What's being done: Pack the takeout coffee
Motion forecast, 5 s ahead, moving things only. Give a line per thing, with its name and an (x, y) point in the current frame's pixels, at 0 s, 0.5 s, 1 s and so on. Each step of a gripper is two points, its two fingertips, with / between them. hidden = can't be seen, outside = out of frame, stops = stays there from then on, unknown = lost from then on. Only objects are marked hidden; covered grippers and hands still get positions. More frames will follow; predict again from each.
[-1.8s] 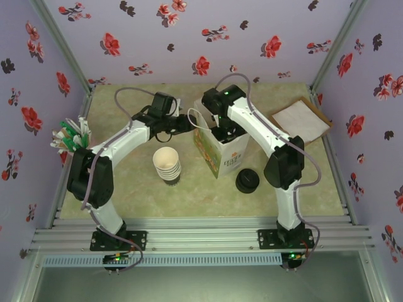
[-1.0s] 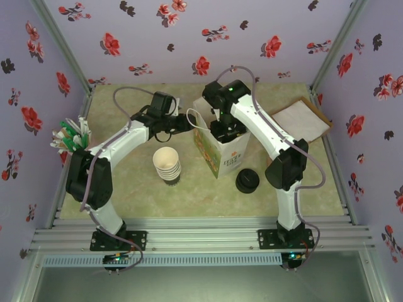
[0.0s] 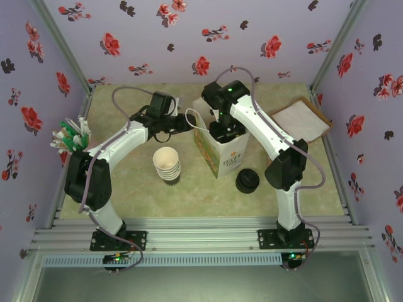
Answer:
robot's left gripper: (186, 126)/(195, 124) (186, 127)/(195, 124) (185, 127)/(194, 125) (183, 127)/(193, 124) (183, 127)/(193, 124) (183, 127)/(193, 124) (183, 127)/(193, 124) (183, 127)/(193, 124) (183, 127)/(193, 124) (182, 126)/(192, 123) (179, 123)/(191, 120)
robot's right gripper: (219, 143)/(234, 138) (216, 144)/(231, 139) (216, 145)/(230, 140) (214, 146)/(229, 141) (214, 146)/(229, 141) (216, 153)/(230, 149) (215, 153)/(230, 148) (215, 153)/(230, 148) (213, 151)/(231, 145) (212, 145)/(234, 138) (212, 136)/(236, 130)

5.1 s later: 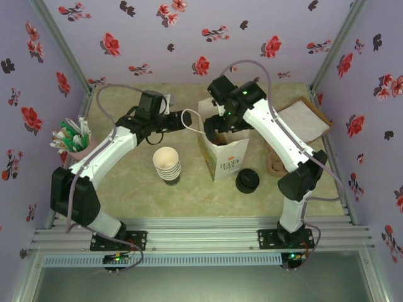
robot's left gripper: (177, 123)/(190, 119) (162, 118)/(181, 114) (143, 120)/(164, 116) (134, 134)/(156, 130) (118, 144)/(141, 138) (89, 140)/(112, 130) (62, 146)/(80, 133) (68, 146)/(79, 137) (70, 139)/(77, 134) (77, 133)/(86, 129) (80, 140)/(88, 137)
robot's right gripper: (212, 135)/(236, 129) (214, 123)/(240, 117) (228, 130)/(254, 126) (240, 140)/(265, 138) (238, 134)/(262, 133) (203, 112)/(227, 109) (213, 95)/(237, 95) (210, 95)/(233, 94) (234, 94)/(257, 95) (231, 96)/(253, 97) (230, 97)/(251, 99)

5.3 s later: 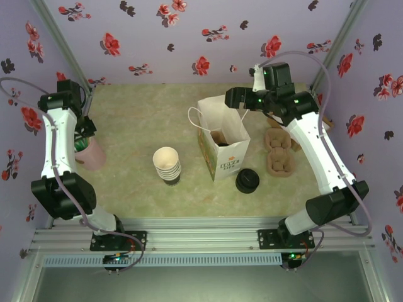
white wrapped straw: hidden hidden hidden hidden (80, 120) (84, 113) (103, 105) (133, 101) (152, 104) (162, 110) (160, 112)
green wrapped straw: hidden hidden hidden hidden (76, 123) (80, 117) (100, 108) (132, 105) (150, 108) (157, 113) (154, 116)
robot's left gripper: (76, 141)/(85, 137) (75, 140)/(84, 137) (79, 138)/(81, 138) (82, 134)/(82, 134) (76, 117)/(76, 117) (78, 108)/(78, 108) (90, 106)/(90, 106) (124, 100)/(124, 100) (136, 102)/(136, 102) (143, 106)/(143, 106) (144, 107)/(144, 107)
robot's right gripper: (229, 98)/(250, 99) (228, 98)/(249, 100) (228, 98)/(248, 100) (225, 100)/(244, 102) (214, 105)/(233, 105) (228, 100)/(250, 102) (221, 104)/(242, 105) (194, 107)/(206, 101) (165, 108)/(172, 101) (156, 111)/(162, 103) (150, 112)/(155, 105)

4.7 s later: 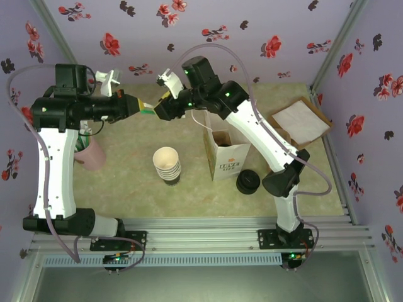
white wrapped straw: (162, 111) (159, 113) (154, 112) (154, 115) (154, 111) (153, 118) (158, 116) (161, 102) (207, 75) (234, 85) (229, 113)
green wrapped straw: (156, 113) (152, 117) (152, 116) (152, 126) (150, 115) (151, 111) (161, 147) (162, 160) stops
robot's left gripper: (143, 107)/(143, 106) (145, 107)/(145, 107) (145, 108)/(145, 108) (144, 108)/(144, 108) (146, 108)/(146, 107) (147, 104)/(147, 104) (141, 107)/(144, 104) (118, 120)/(137, 108) (126, 136)/(147, 127) (142, 146)/(159, 140) (153, 153)/(168, 151)
robot's right gripper: (154, 111)/(160, 104) (148, 113)/(153, 106) (151, 110)/(152, 109) (153, 122)/(158, 115) (149, 114)/(153, 107) (148, 111)/(149, 109) (152, 107)/(152, 106) (158, 91)/(158, 91) (205, 63)/(206, 62) (237, 71)/(238, 70) (215, 90)/(232, 87)

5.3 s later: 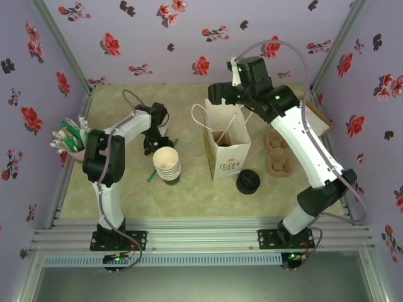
green wrapped straw: (162, 160) (162, 160) (159, 159) (151, 154) (107, 120) (64, 85) (54, 86) (64, 104) (74, 116) (77, 119) (77, 120)
robot's left gripper: (156, 157)/(169, 156) (157, 157)/(166, 158) (158, 158)/(161, 158) (153, 151)/(154, 151) (112, 114)/(114, 114) (61, 89)/(63, 88) (50, 92)/(51, 92) (63, 109)/(64, 109) (62, 120)/(72, 117) (52, 111)/(79, 101) (110, 96)/(137, 94)
robot's right gripper: (213, 92)/(238, 88) (214, 90)/(240, 87) (214, 91)/(240, 88) (216, 90)/(241, 86) (216, 91)/(241, 88) (221, 109)/(245, 105) (226, 116)/(249, 113) (227, 116)/(250, 113) (227, 114)/(249, 112) (229, 112)/(252, 110) (258, 91)/(284, 94)

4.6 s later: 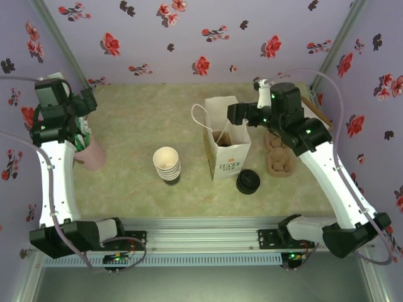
robot's left gripper: (57, 106)/(85, 96) (122, 99)/(148, 98) (149, 118)/(171, 117) (154, 120)/(175, 119) (156, 121)/(177, 120) (157, 120)/(178, 119) stops
robot's right gripper: (231, 109)/(255, 106) (267, 91)/(293, 97) (281, 123)/(303, 134) (286, 117)/(300, 128) (288, 117)/(297, 127) (290, 123)/(299, 133) (291, 127)/(296, 132) (294, 122)/(299, 127) (293, 120)/(301, 129) (290, 126)/(297, 133) (294, 125)/(296, 128)

